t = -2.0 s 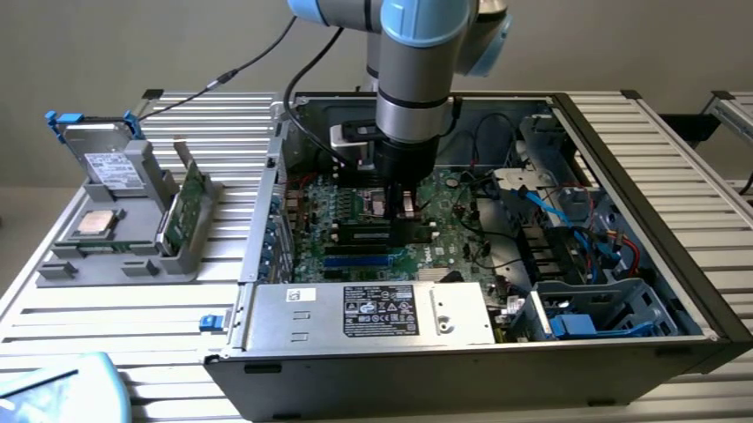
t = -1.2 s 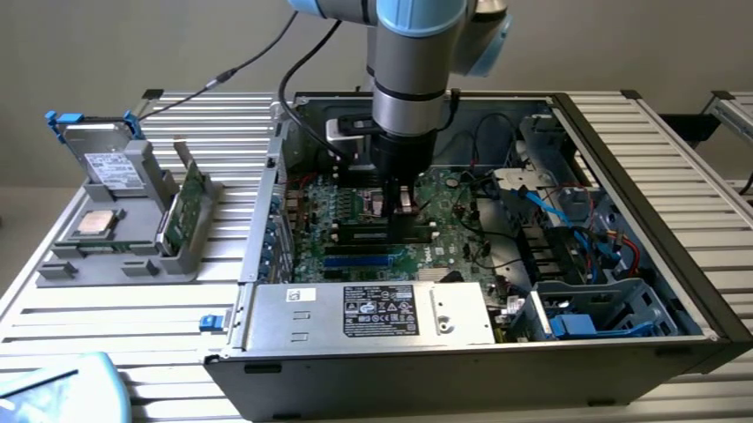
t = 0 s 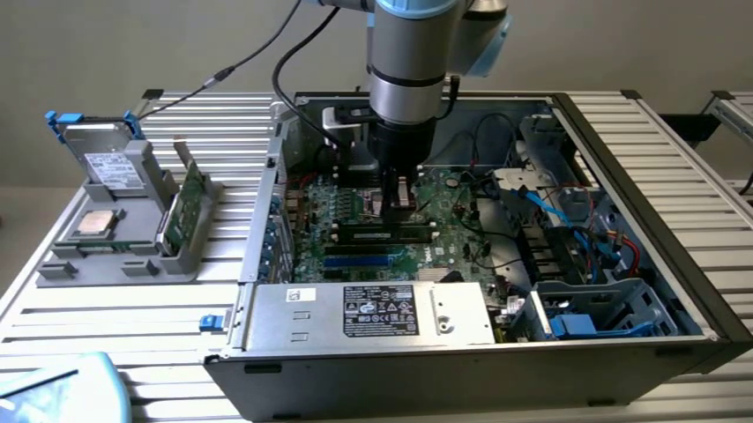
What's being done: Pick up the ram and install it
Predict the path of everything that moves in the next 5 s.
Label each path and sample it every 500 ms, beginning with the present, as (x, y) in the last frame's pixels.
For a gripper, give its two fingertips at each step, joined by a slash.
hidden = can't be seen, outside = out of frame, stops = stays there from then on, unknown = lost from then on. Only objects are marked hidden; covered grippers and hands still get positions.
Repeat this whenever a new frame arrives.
gripper: (387, 211)/(391, 227) (388, 216)/(390, 223) (389, 219)/(389, 220) (389, 219)/(389, 220) (389, 219)/(389, 220) (397, 219)/(397, 219) (409, 219)/(409, 219) stops

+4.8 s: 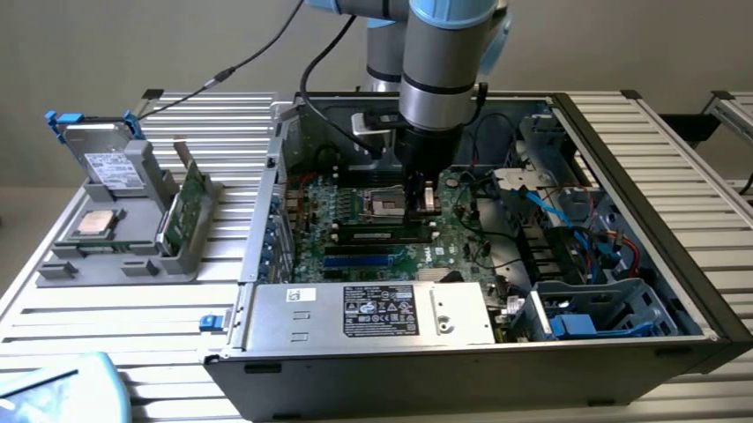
gripper: (411, 222)/(411, 222) (410, 224)/(410, 224) (410, 225)/(410, 225) (410, 223)/(410, 223) (406, 221)/(406, 221) (396, 221)/(396, 221) (388, 221)/(388, 221) (382, 221)/(383, 222) stops

